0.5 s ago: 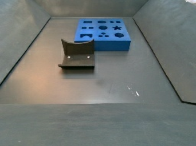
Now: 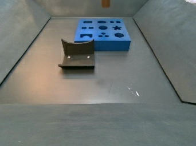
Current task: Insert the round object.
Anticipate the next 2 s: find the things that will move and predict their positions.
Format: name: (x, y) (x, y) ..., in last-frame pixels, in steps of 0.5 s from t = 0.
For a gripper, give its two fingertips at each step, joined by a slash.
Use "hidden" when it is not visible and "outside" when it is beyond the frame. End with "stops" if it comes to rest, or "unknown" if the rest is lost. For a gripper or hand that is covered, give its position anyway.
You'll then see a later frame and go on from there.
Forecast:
brown cylinder peg: (106, 2) (106, 11) (104, 17) (102, 21) (101, 24)
robot gripper: outside outside (99, 14)/(110, 14) (97, 18)/(108, 18) (96, 22)/(107, 22)

